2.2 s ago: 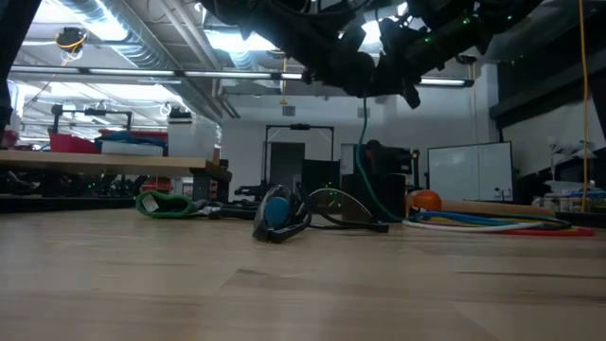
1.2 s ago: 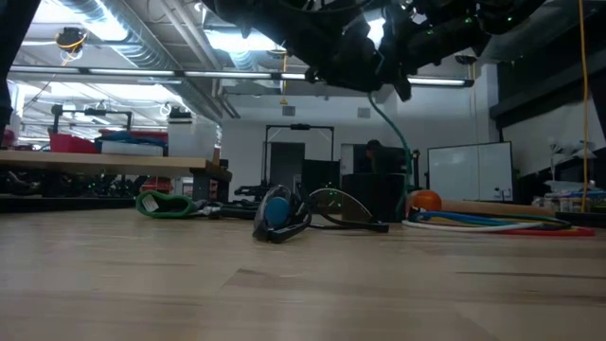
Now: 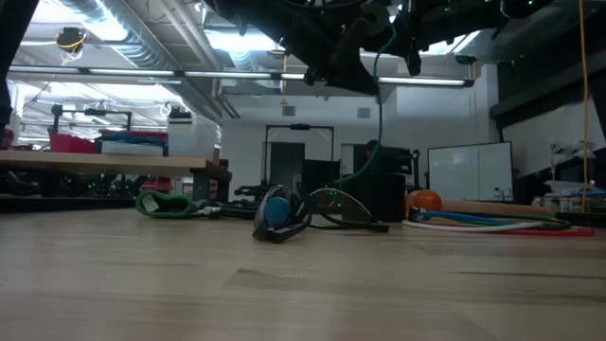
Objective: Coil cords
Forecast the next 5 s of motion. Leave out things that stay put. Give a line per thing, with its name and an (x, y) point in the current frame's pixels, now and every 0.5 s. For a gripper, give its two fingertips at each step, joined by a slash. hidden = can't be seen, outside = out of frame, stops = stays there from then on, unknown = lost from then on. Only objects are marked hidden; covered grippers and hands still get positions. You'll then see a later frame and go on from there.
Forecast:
green cable: (381, 108) (391, 100) (395, 98) (394, 96) (391, 96) (368, 105) (339, 132) (342, 127) (347, 124) (344, 128) (344, 131)
gray spool: (373, 21) (373, 20) (372, 19) (372, 19) (371, 19) (374, 26) (389, 63) (394, 97) (378, 112) (374, 126) (376, 132)
robot's left gripper: (375, 91)/(376, 91) (376, 86)/(383, 85) (384, 81)/(389, 78) (388, 72)/(393, 69) (391, 65)/(396, 62) (374, 93)/(375, 93) (345, 124)/(345, 124) (348, 120)/(348, 120) (356, 109)/(356, 109) (357, 109)/(357, 109) (349, 123)/(349, 123)
robot's right gripper: (366, 47)/(366, 47) (365, 46)/(365, 46) (364, 44)/(365, 44) (364, 43)/(364, 43) (364, 41)/(364, 41) (365, 40)/(365, 40) (392, 83)/(392, 83) (402, 119)/(402, 120) (390, 136)/(390, 136) (380, 145)/(380, 145) (388, 151)/(388, 151)

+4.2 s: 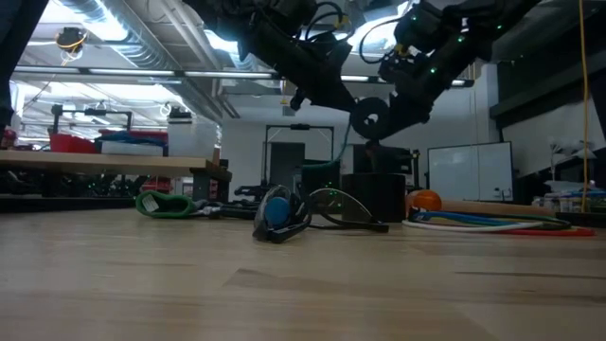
green cable: (349, 123) (341, 132) (350, 127) (360, 124) (360, 120) (367, 118) (376, 109) (377, 96) (371, 90) (368, 77) (362, 69)
gray spool: (371, 118) (376, 131) (375, 131) (365, 127) (354, 118) (352, 113) (351, 101) (348, 84) (347, 71) (347, 54) (348, 40)
robot's left gripper: (357, 107)/(357, 107) (351, 119)/(351, 119) (355, 115)/(355, 115) (366, 101)/(366, 101) (370, 97)/(371, 96) (369, 97)/(374, 95) (373, 93)/(378, 90) (376, 90)/(381, 88) (378, 85)/(378, 85) (381, 73)/(382, 73) (370, 80)/(370, 80)
robot's right gripper: (380, 136)/(380, 136) (384, 148)/(385, 148) (387, 150)/(387, 150) (375, 152)/(375, 152) (359, 140)/(359, 140) (355, 136)/(355, 136) (355, 125)/(355, 125) (347, 102)/(347, 102) (340, 89)/(340, 89) (332, 67)/(332, 67) (329, 55)/(329, 55)

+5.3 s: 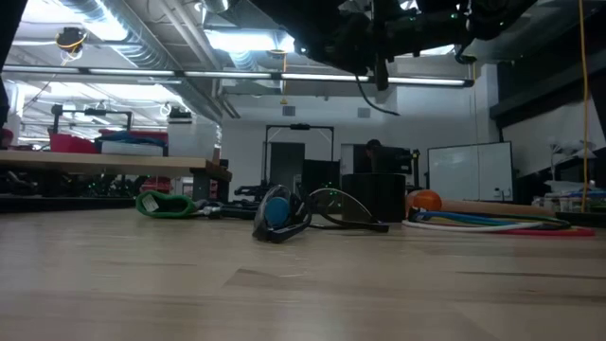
green cable: (357, 65) (355, 64) (366, 54) (402, 43) (437, 34) (463, 33) (446, 35) (395, 41) (370, 36) (365, 33) (365, 31)
gray spool: (349, 33) (356, 23) (368, 26) (380, 20) (396, 16) (418, 20) (406, 25) (365, 23) (345, 13) (339, 9) (339, 8)
robot's left gripper: (367, 80)/(367, 80) (362, 84)/(362, 84) (352, 97)/(354, 97) (344, 104)/(348, 105) (282, 178)/(287, 179) (234, 142)/(238, 141) (258, 101)/(261, 97) (317, 82)/(320, 77) (343, 82)/(347, 80) (361, 84)/(365, 82) (371, 106)/(375, 103)
robot's right gripper: (329, 46)/(329, 46) (347, 46)/(347, 46) (360, 58)/(360, 58) (364, 39)/(364, 39) (384, 41)/(384, 42) (415, 45)/(415, 45) (399, 44)/(399, 44) (351, 45)/(351, 45) (326, 26)/(326, 26) (325, 21)/(325, 21) (323, 17)/(323, 17)

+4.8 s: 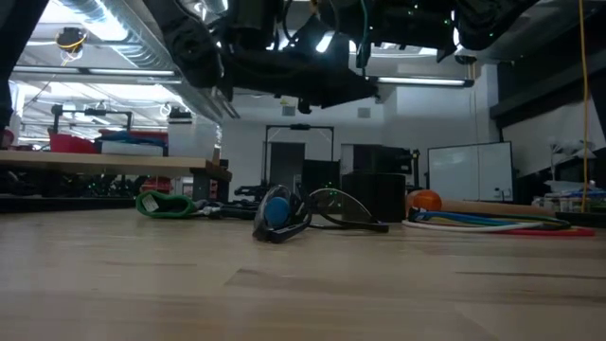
green cable: (365, 31) (365, 31) (366, 31) (366, 31) (363, 36) (366, 60) (362, 96) (365, 109) (372, 105) (384, 94) (395, 68)
gray spool: (339, 8) (339, 8) (339, 8) (340, 8) (340, 9) (351, 34) (366, 74) (376, 101) (383, 111) (392, 99) (399, 75)
robot's left gripper: (374, 93)/(377, 90) (365, 112)/(371, 108) (368, 91)/(378, 87) (370, 82)/(375, 80) (373, 86)/(373, 85) (352, 124)/(353, 124) (324, 140)/(324, 140) (336, 123)/(336, 123) (347, 109)/(347, 109) (357, 91)/(357, 91) (367, 71)/(367, 71)
robot's right gripper: (323, 16)/(323, 16) (324, 16)/(324, 16) (324, 16)/(324, 16) (324, 13)/(324, 13) (325, 11)/(324, 11) (342, 44)/(342, 44) (361, 95)/(361, 95) (375, 129)/(375, 129) (387, 136)/(387, 136) (396, 130)/(396, 130) (401, 115)/(401, 115)

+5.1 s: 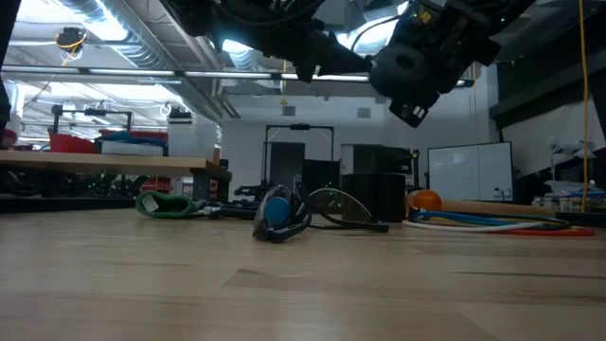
green cable: (398, 63) (409, 34) (415, 21) (417, 17) (417, 17) (383, 80) (369, 106) (360, 98) (345, 87) (342, 73) (339, 60)
gray spool: (401, 70) (418, 36) (418, 24) (417, 21) (417, 21) (380, 90) (365, 117) (352, 107) (338, 93) (336, 79) (333, 65)
robot's left gripper: (369, 68)/(369, 68) (378, 51)/(378, 51) (387, 21)/(387, 21) (389, 15)/(389, 15) (390, 8)/(390, 8) (361, 82)/(361, 82) (355, 86)/(355, 86) (361, 69)/(361, 71) (363, 58)/(364, 60) (364, 53)/(365, 57) (363, 50)/(363, 55)
robot's right gripper: (402, 106)/(402, 106) (429, 48)/(429, 48) (439, 51)/(439, 51) (456, 11)/(456, 11) (447, 22)/(446, 22) (384, 119)/(384, 119) (372, 146)/(372, 146) (356, 135)/(356, 135) (341, 119)/(341, 119) (335, 110)/(335, 110) (327, 93)/(327, 93)

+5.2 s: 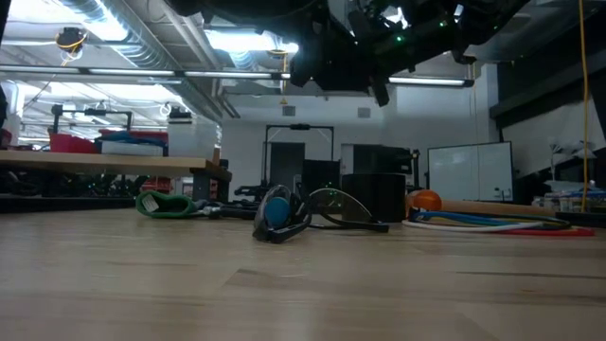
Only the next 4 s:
green cable: (338, 54) (342, 19) (350, 11) (365, 11) (371, 9) (384, 9) (396, 10) stops
gray spool: (332, 60) (331, 25) (333, 19) (339, 20) (344, 17) (356, 16) (367, 17) stops
robot's left gripper: (362, 49)/(362, 54) (360, 58)/(360, 63) (309, 69)/(311, 71) (242, 77)/(245, 77) (244, 71)/(245, 67) (279, 67)/(279, 61) (324, 48)/(323, 41) (329, 50)/(329, 44) (336, 77)/(338, 68)
robot's right gripper: (325, 86)/(325, 86) (320, 45)/(320, 45) (325, 49)/(325, 49) (331, 50)/(331, 50) (338, 62)/(338, 62) (351, 60)/(351, 60) (364, 64)/(364, 64) stops

